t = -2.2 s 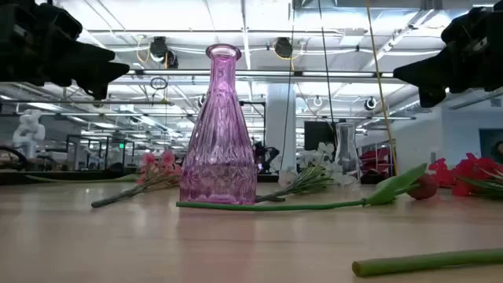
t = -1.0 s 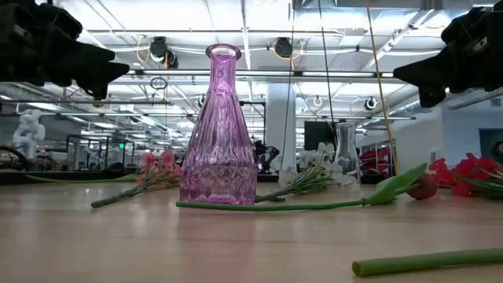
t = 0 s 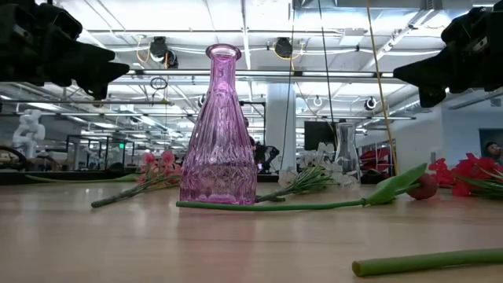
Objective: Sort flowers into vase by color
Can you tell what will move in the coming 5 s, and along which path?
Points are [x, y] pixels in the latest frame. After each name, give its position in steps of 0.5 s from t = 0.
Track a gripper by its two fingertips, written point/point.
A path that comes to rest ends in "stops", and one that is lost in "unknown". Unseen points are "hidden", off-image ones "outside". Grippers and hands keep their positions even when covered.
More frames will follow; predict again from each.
pink flower bunch: [146, 179] [146, 179] [146, 179] [146, 179] [146, 179] [146, 179] [146, 180] [146, 180] [148, 169] [152, 150] [163, 126]
robot's left gripper: [127, 70]/[111, 58] [127, 69]/[111, 57] [126, 40]/[110, 18] [144, 66]/[142, 49] [163, 111]/[176, 104] [150, 152]/[170, 147] [136, 184]/[158, 182] [140, 190]/[162, 189] [126, 191]/[134, 192] [105, 165]/[106, 165] [117, 107]/[118, 107]

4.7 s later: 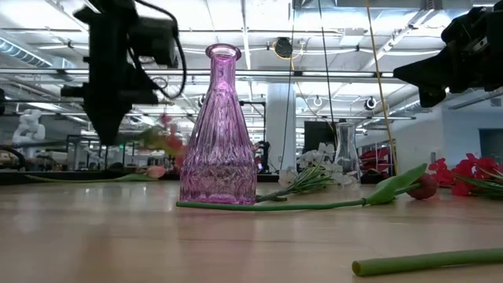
pink flower bunch: [153, 143] [170, 114] [187, 85] [201, 57] [213, 30] [222, 9] [217, 22] [219, 37] [219, 43] [219, 49] [219, 49]
robot's left gripper: [107, 140]/[108, 140] [118, 99]/[119, 98] [165, 91]/[165, 90] outside outside outside outside outside outside outside outside

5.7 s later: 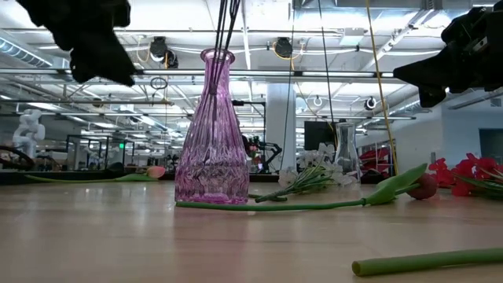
dark red tulip: [334, 193] [334, 193] [334, 193] [334, 193] [334, 193] [334, 193] [334, 193] [334, 193] [334, 193] [350, 189] [366, 166]
robot's left gripper: [131, 86]/[131, 75] [116, 101]/[116, 92] [120, 104]/[126, 94] [118, 115]/[128, 107] [110, 119]/[120, 113] [93, 126]/[100, 122] [95, 126]/[98, 122] [94, 126]/[96, 123] stops
robot's right gripper: [394, 73]/[394, 73] [394, 74]/[394, 74] [394, 73]/[394, 73] [393, 74]/[393, 74] [381, 73]/[381, 73] [358, 95]/[358, 95] [395, 132]/[395, 132] [398, 168]/[399, 168] [374, 188]/[395, 194] [377, 208]/[393, 212] [362, 159]/[363, 159]

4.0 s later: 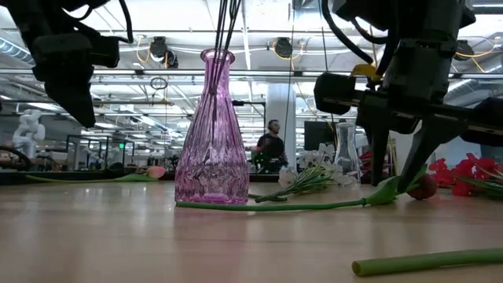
dark red tulip: [334, 193] [350, 189] [366, 166] [375, 80] [363, 47] [345, 66] [341, 98] [342, 108] [345, 113] [351, 118] [353, 120]
robot's left gripper: [92, 127]/[93, 123] [92, 127]/[93, 123] [92, 126]/[93, 123] [119, 114]/[123, 110] [122, 112]/[128, 108] stops
robot's right gripper: [374, 188]/[395, 194] [377, 208]/[393, 212] [362, 159]/[363, 159] [373, 60]/[373, 60] [356, 36]/[356, 36] [339, 53]/[339, 53] [337, 88]/[337, 88] [338, 99]/[339, 100] [341, 95]/[346, 98] [356, 73]/[364, 78] [379, 76]/[388, 82]

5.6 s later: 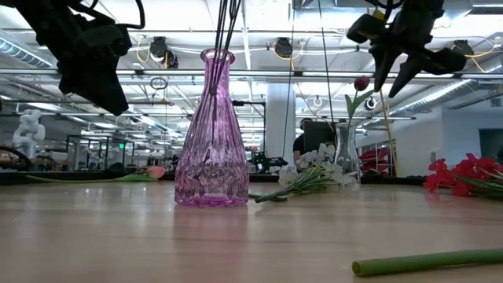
white flower bunch: [309, 175] [309, 175] [309, 175] [309, 175] [310, 176] [312, 178] [299, 134] [308, 48] [294, 25] [272, 20] [251, 15]
robot's right gripper: [376, 94]/[389, 99] [374, 105]/[387, 109] [334, 127]/[347, 132] [311, 149]/[338, 160] [296, 181]/[328, 193] [310, 192]/[321, 195] [291, 143]/[291, 143] [314, 34]/[314, 34] outside outside outside

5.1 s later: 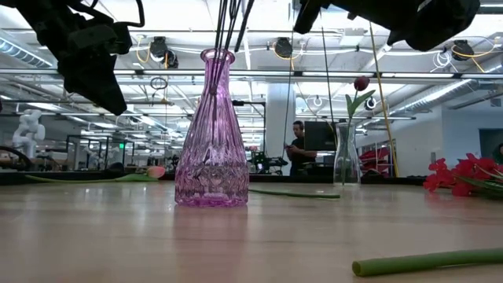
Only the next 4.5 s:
white flower bunch: [247, 14] [240, 16] [220, 33] [218, 39] [216, 44] stops
robot's right gripper: outside outside outside outside [222, 2]/[221, 10] [222, 15]/[221, 22] [223, 14]/[222, 19] [242, 19]/[241, 24] [257, 54]/[256, 58] [292, 80]/[292, 84]

